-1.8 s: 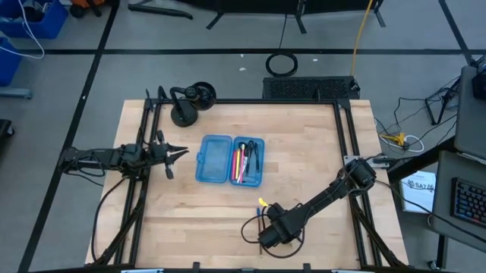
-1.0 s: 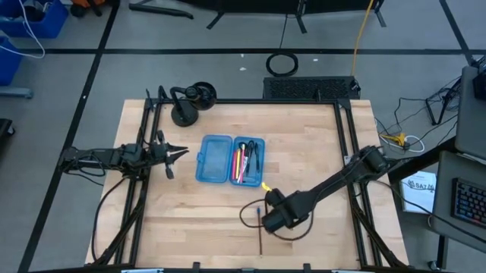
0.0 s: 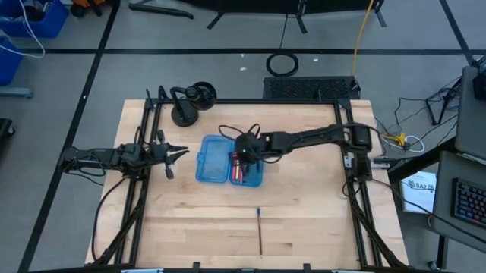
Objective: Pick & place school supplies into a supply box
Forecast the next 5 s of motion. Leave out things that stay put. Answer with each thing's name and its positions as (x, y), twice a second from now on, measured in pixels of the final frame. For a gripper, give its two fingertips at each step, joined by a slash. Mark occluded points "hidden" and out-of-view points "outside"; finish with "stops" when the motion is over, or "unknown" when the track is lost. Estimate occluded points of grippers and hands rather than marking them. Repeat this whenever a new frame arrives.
robot's right gripper: (238, 157)/(238, 157) (242, 154)/(243, 154) (245, 156)/(246, 156) (241, 151)/(245, 151) (242, 175)/(244, 173) (240, 206)/(240, 206) (257, 207)/(257, 207) (255, 203)/(256, 202) (256, 208)/(266, 205) (252, 214)/(261, 211) (265, 212)/(272, 209)

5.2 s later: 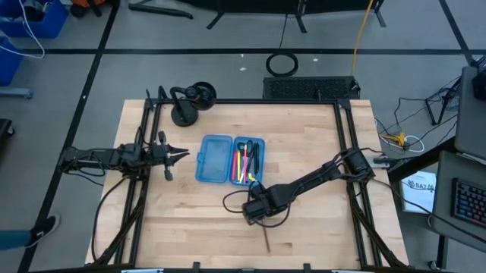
brown pencil with blue cap: (265, 229) (257, 216) (248, 203) (244, 172) (253, 155) (256, 156) (257, 158) stops
robot's right gripper: (269, 211)/(274, 208) (269, 211)/(270, 210) (248, 208)/(249, 207) (237, 155)/(237, 155) (245, 132)/(246, 132) (253, 141)/(254, 141) (254, 142)/(255, 142) (252, 143)/(256, 143) (252, 144)/(257, 144) (248, 144)/(254, 143) (251, 137)/(251, 137)

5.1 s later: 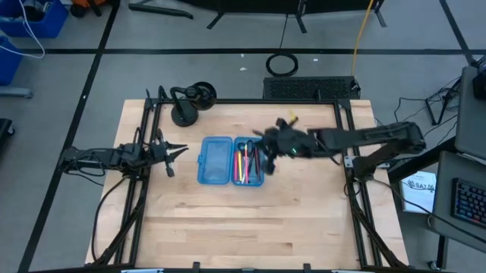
robot's left gripper: (188, 145)/(188, 148) (187, 146)/(188, 148) (185, 147)/(185, 148) (186, 157)/(186, 157) (189, 171)/(189, 171) stops
robot's right gripper: (253, 141)/(254, 141) (268, 158)/(268, 158) (289, 150)/(289, 150) (304, 146)/(304, 146) (302, 149)/(302, 149) (304, 140)/(304, 140) (306, 145)/(306, 145) stops

